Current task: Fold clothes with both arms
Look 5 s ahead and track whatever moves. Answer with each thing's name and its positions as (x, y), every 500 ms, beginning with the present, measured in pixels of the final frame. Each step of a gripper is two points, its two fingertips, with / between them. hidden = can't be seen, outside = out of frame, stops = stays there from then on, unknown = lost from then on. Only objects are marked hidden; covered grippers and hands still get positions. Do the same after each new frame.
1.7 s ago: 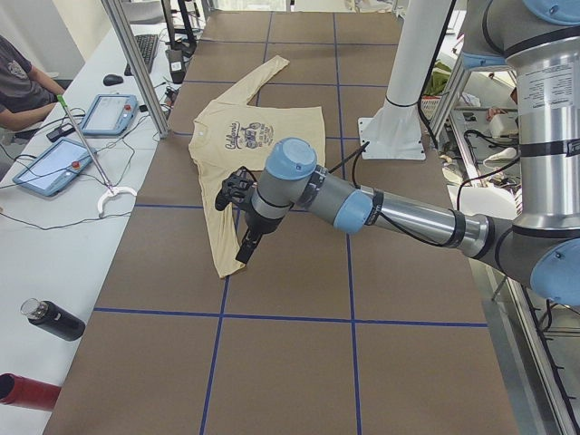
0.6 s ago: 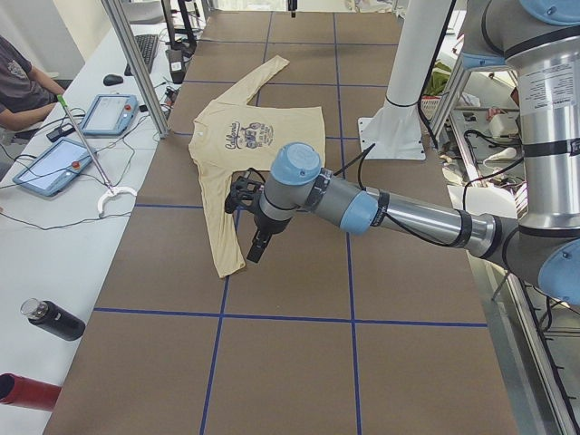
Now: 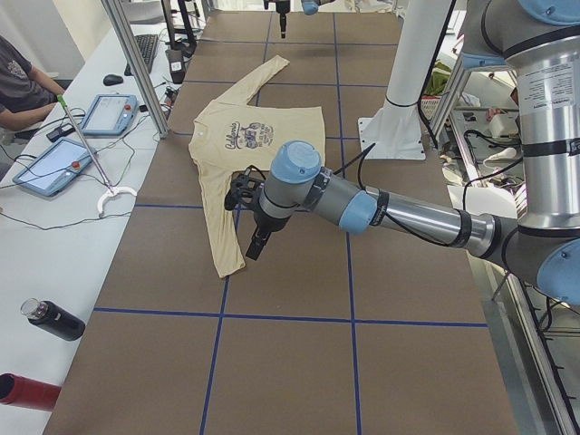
robot's right gripper: (283, 39)/(283, 33) (279, 50)/(280, 44) (278, 57)/(279, 50) (279, 59)/(280, 54) (279, 59)/(280, 56) (279, 57)/(279, 57) (269, 58)/(269, 58) (252, 86)/(252, 86) (229, 108)/(229, 108) (227, 130)/(227, 130) (221, 139)/(221, 138)

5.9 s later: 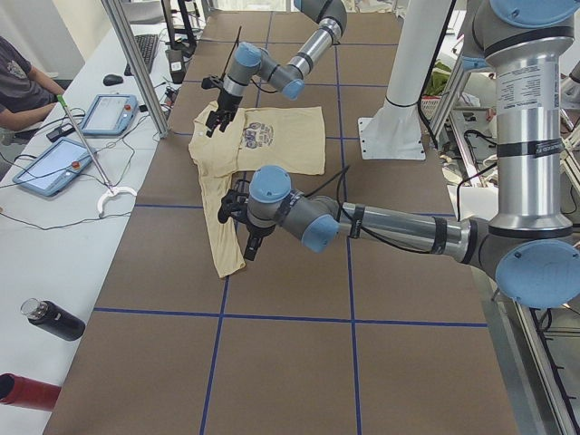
cream long-sleeve shirt: (247, 153) (247, 153) (247, 153) (247, 153) (247, 153) (247, 153) (248, 152) (249, 148) (250, 145) (252, 141) (253, 138)
robot's left gripper: (249, 255)/(260, 228) (213, 273)/(225, 248) (211, 279)/(221, 258) (221, 281)/(229, 265) (225, 280)/(231, 267) (226, 277)/(232, 266) (228, 260)/(228, 259) (223, 204)/(223, 204) (236, 135)/(236, 135) (244, 97)/(244, 97) (240, 90)/(240, 90)
robot's right gripper: (209, 136)/(220, 132) (213, 113)/(227, 110) (235, 75)/(246, 73) (245, 66)/(255, 63) (248, 65)/(258, 62) (249, 64)/(258, 61) (249, 64)/(258, 61) (254, 61)/(263, 58) (264, 52)/(270, 46) (267, 43)/(272, 36) (268, 42)/(272, 35)

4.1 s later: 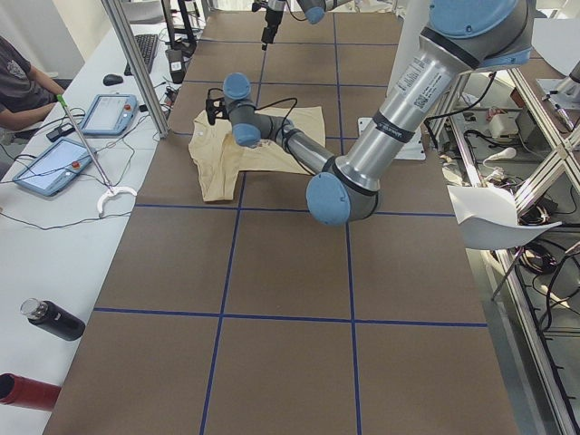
robot's left gripper: (237, 128)/(237, 128) (244, 95)/(244, 95) (239, 90)/(239, 90) (233, 87)/(233, 86) (237, 90)/(231, 74) (246, 109)/(243, 88) (252, 132)/(252, 110) (254, 142)/(254, 120) stops
robot's right gripper: (264, 50)/(270, 44) (267, 43)/(272, 36) (268, 42)/(272, 35) (270, 42)/(275, 35) (274, 47)/(279, 40) (292, 73)/(300, 67) (319, 96)/(328, 92) (319, 107)/(329, 104) (316, 107)/(325, 104) stops

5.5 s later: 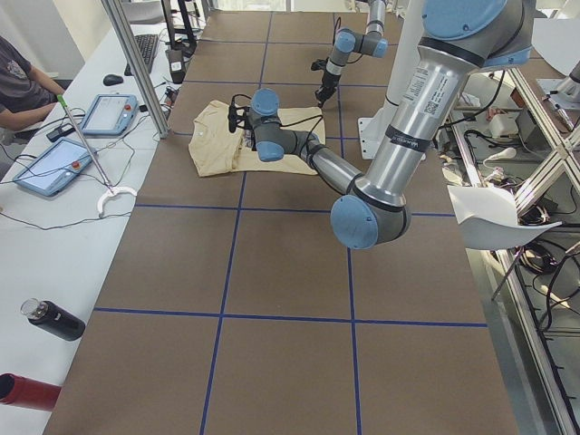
cream long-sleeve shirt: (254, 140) (254, 138) (255, 138) (255, 138) (255, 138) (255, 138) (255, 138) (255, 138) (259, 138) (265, 138) (271, 136)
robot's left gripper: (253, 146)/(253, 124) (258, 163)/(256, 141) (290, 175)/(284, 154) (308, 174)/(300, 156) (318, 172)/(311, 158) (319, 174)/(314, 162) (321, 174)/(316, 164) (324, 173)/(320, 165) (323, 170)/(323, 169) (333, 165)/(333, 165) (351, 151)/(351, 150)
robot's right gripper: (320, 107)/(320, 107) (322, 102)/(322, 102) (323, 101)/(323, 101) (323, 101)/(323, 101) (323, 101)/(323, 101) (323, 101)/(323, 101) (323, 101)/(323, 101) (323, 101)/(323, 101) (323, 101)/(323, 101) (336, 99)/(336, 99) (353, 93)/(353, 93)

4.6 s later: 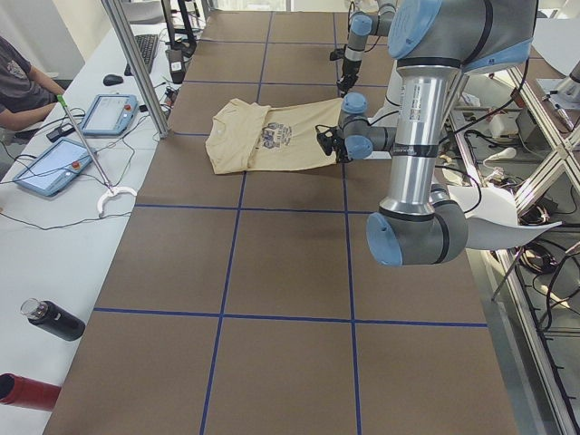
cream long-sleeve shirt: (272, 136) (271, 136) (270, 135) (268, 135) (264, 135) (259, 135) stops
robot's left gripper: (337, 162)/(337, 162) (355, 148)/(355, 147) (341, 137)/(341, 137) (289, 139)/(289, 139) (255, 149)/(255, 149) (241, 153)/(241, 153) (230, 164)/(230, 164) (229, 167)/(229, 166) (228, 168)/(228, 166) (223, 162)/(222, 152) (227, 157)/(226, 147)
robot's right gripper: (343, 98)/(343, 98) (354, 91)/(354, 91) (336, 86)/(336, 86) (291, 83)/(291, 83) (261, 82)/(261, 82) (244, 87)/(244, 87) (238, 96)/(238, 96) (236, 99)/(236, 99) (236, 99)/(236, 99) (231, 96)/(237, 93) (252, 84)/(262, 82)

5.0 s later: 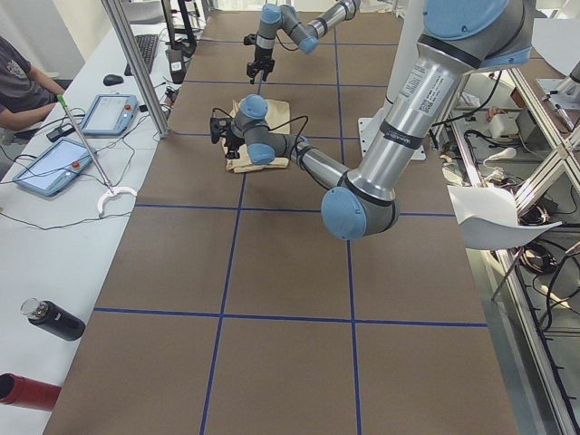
cream long-sleeve shirt: (257, 136) (257, 136) (257, 136) (257, 136) (257, 136) (268, 130) (282, 122) (295, 114) (300, 114) (304, 113) (305, 113)
robot's left gripper: (227, 157)/(226, 147) (226, 159)/(225, 149) (224, 162)/(224, 151) (223, 164)/(223, 154) (224, 167)/(223, 157) (224, 169)/(224, 159) (225, 168)/(224, 158) (230, 153)/(230, 143) (252, 136)/(250, 124) (279, 140)/(275, 128) (299, 150)/(295, 138)
robot's right gripper: (254, 85)/(264, 82) (274, 97)/(286, 95) (284, 105)/(294, 102) (281, 104)/(291, 101) (282, 105)/(289, 103) (285, 104)/(286, 103) (299, 93)/(300, 92) (338, 90)/(338, 90) (352, 92)/(358, 88) (324, 78)/(338, 73) (299, 68)/(313, 65)

